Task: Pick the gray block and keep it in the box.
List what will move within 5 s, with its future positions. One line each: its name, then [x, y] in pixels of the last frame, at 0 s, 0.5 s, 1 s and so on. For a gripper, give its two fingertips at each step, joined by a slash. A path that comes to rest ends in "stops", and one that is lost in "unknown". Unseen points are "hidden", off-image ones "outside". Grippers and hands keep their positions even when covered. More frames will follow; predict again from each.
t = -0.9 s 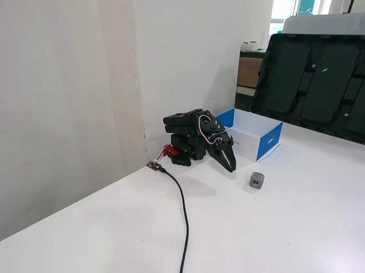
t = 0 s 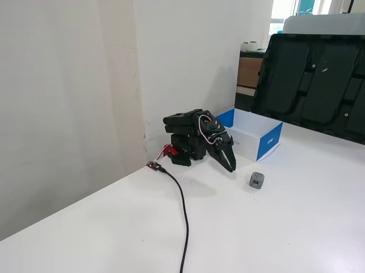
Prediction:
gripper: [232, 174]/[232, 174] [232, 174]/[232, 174] [232, 174]/[232, 174] [232, 174]/[232, 174] [238, 165]/[238, 165] [242, 162]/[242, 162] [246, 164]/[253, 163] [247, 166]/[261, 167] [250, 174]/[264, 177] [251, 180]/[264, 183] [251, 181]/[260, 184]

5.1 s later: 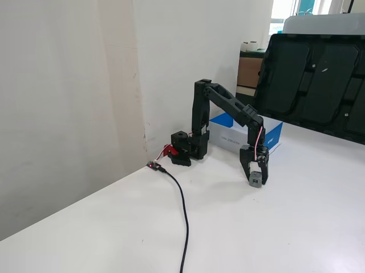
gray block: [255, 179] [270, 155] [273, 125] [259, 114] [259, 132] [258, 135] stops
gripper: [251, 181]/[260, 184] [265, 158]/[275, 159] [269, 129]/[277, 127] [249, 114]/[255, 111] [246, 114]/[253, 110] [259, 124]/[261, 123] [250, 147]/[252, 147] [235, 164]/[237, 163] [240, 164]/[241, 164] [237, 167]/[237, 167] [232, 173]/[232, 173]

